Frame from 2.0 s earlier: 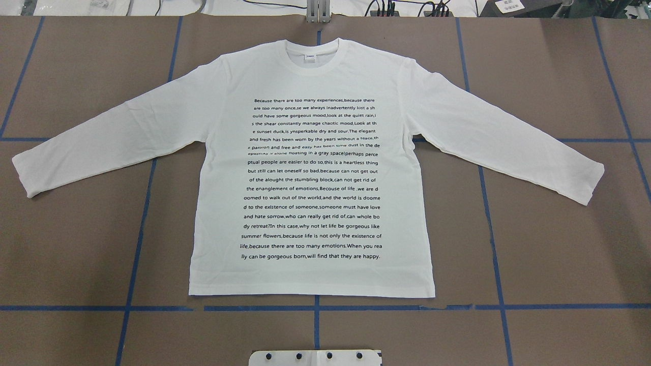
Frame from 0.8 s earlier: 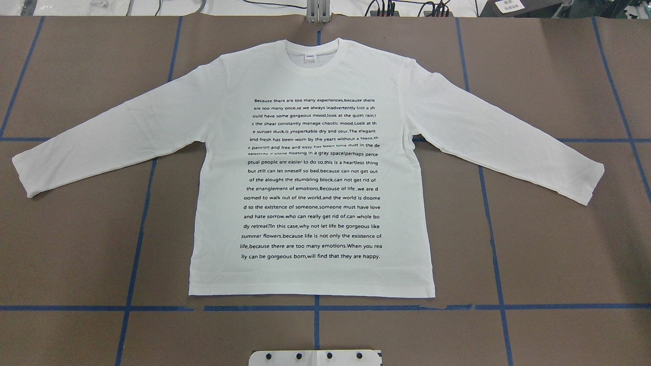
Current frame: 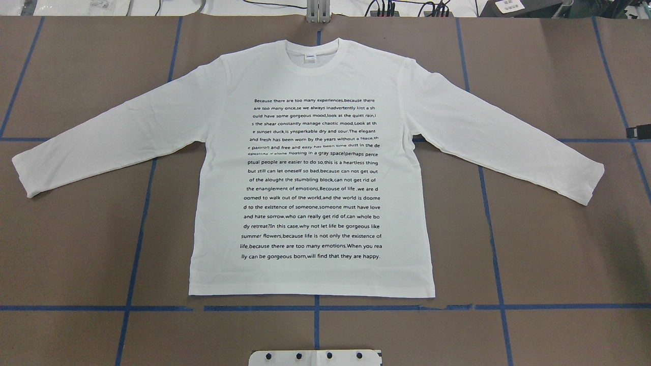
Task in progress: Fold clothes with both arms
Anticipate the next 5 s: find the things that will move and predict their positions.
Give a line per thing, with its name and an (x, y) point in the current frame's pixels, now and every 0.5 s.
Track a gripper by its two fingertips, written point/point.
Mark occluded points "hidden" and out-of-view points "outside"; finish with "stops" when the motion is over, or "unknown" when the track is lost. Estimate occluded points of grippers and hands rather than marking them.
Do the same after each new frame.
white long-sleeved printed shirt: (310, 168) (310, 168) (310, 168) (310, 168) (310, 168) (310, 168) (310, 167) (308, 166) (304, 164) (295, 163) (286, 166)
robot's right gripper: (631, 134)/outside (587, 151)/(614, 150) (587, 164)/(613, 163) (588, 168)/(612, 167) (586, 169)/(607, 169) (585, 170)/(603, 169) (591, 167)/(591, 167) (590, 137)/(590, 137) (555, 78)/(556, 78) (468, 34)/(468, 35) (342, 22)/(342, 22)

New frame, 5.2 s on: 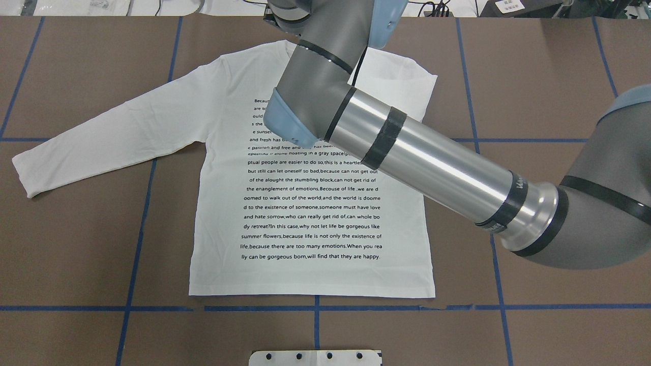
robot's left gripper: outside outside outside outside outside outside (2, 161)/(26, 183) (20, 172)/(41, 193) (28, 178)/(47, 198) (35, 187)/(43, 195) (36, 190)/(36, 190)
robot's right gripper: (305, 37)/(306, 37) (281, 55)/(283, 55) (259, 46)/(272, 50) (248, 34)/(288, 44) (314, 35)/(356, 40) (421, 56)/(462, 54) (459, 75)/(501, 73) stops

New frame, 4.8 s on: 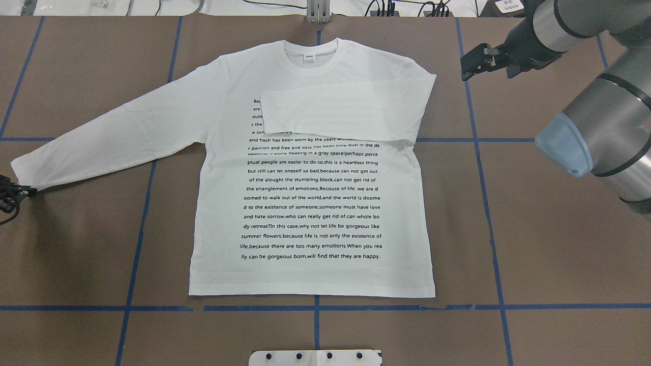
white long-sleeved printed shirt: (283, 169) (286, 168) (295, 166) (304, 167) (312, 171) stops
robot's left gripper: (35, 192)/(36, 193) (49, 162)/(49, 163) (116, 85)/(116, 86) (214, 41)/(215, 41) (314, 59)/(315, 59) (364, 116)/(366, 116) (336, 112)/(361, 113) (241, 89)/(273, 98) (173, 77)/(201, 92) (164, 78)/(192, 93) (163, 79)/(192, 94)
robot's right gripper: (464, 77)/(505, 75) (463, 77)/(505, 75) (463, 78)/(504, 76) (463, 78)/(505, 76) (464, 78)/(505, 76) (464, 78)/(506, 76) (451, 80)/(492, 78) (385, 87)/(426, 87) (336, 98)/(372, 97) (330, 127)/(358, 120) (347, 140)/(369, 129)

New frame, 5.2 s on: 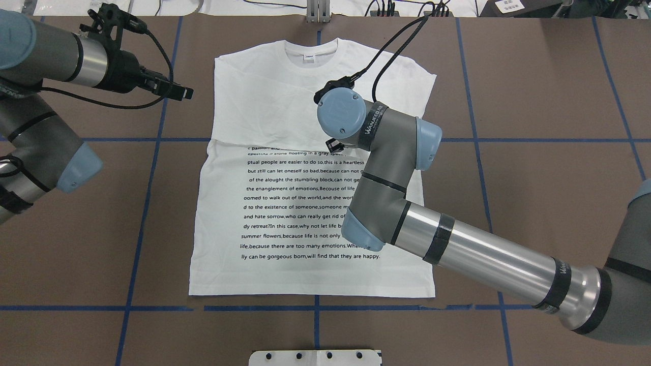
robot's left gripper: (163, 80)/(191, 94) (161, 82)/(190, 96) (162, 83)/(190, 97) (163, 84)/(192, 97) (165, 84)/(194, 96) (175, 125)/(205, 131) (174, 205)/(207, 208) (183, 267)/(219, 267) (183, 278)/(216, 277) (187, 282)/(212, 281) (193, 291)/(215, 291)
robot's right gripper: (350, 144)/(369, 134) (355, 145)/(364, 141) (376, 143)/(377, 143) (394, 135)/(403, 131) (392, 128)/(423, 115) (410, 143)/(448, 138) (431, 202)/(469, 206) (437, 238)/(474, 241) (436, 243)/(474, 245) stops

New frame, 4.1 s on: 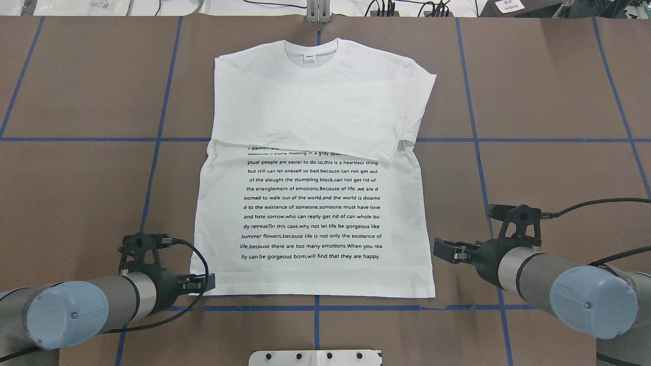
robot's left gripper: (184, 278)/(215, 277) (188, 284)/(212, 283) (194, 291)/(215, 291) (207, 287)/(207, 287) (208, 281)/(209, 281) stops
robot's right gripper: (436, 243)/(473, 245) (435, 244)/(473, 246) (435, 244)/(472, 246) (430, 247)/(468, 250) (414, 255)/(451, 263) (400, 272)/(432, 282) (402, 272)/(430, 282) (407, 272)/(437, 282) (409, 275)/(436, 284) (414, 278)/(433, 284) (416, 279)/(437, 285)

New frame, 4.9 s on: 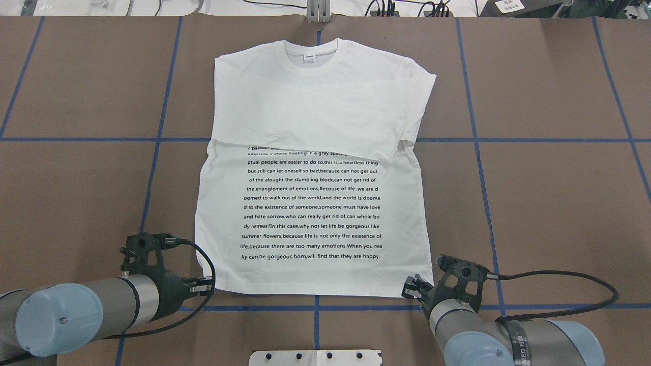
white long-sleeved printed shirt: (313, 172) (319, 181) (325, 191) (331, 200) (334, 192) (335, 176) (335, 157) (336, 138) stops
robot's left gripper: (211, 280)/(213, 280) (212, 280)/(213, 280) (213, 280)/(214, 280) (194, 281)/(195, 281) (185, 257)/(186, 257) (212, 159)/(214, 159) (216, 87)/(217, 87) (237, 65)/(238, 65) (240, 73)/(241, 73) (243, 85)/(244, 85) (231, 87)/(250, 89)
robot's right gripper: (416, 279)/(437, 284) (418, 281)/(435, 286) (425, 283)/(427, 283) (463, 293)/(465, 294) (475, 278)/(476, 278) (474, 209)/(476, 210) (471, 138)/(472, 139) (450, 97)/(451, 98) (435, 85)/(436, 86) (434, 89)/(435, 89) (424, 86)/(444, 90)

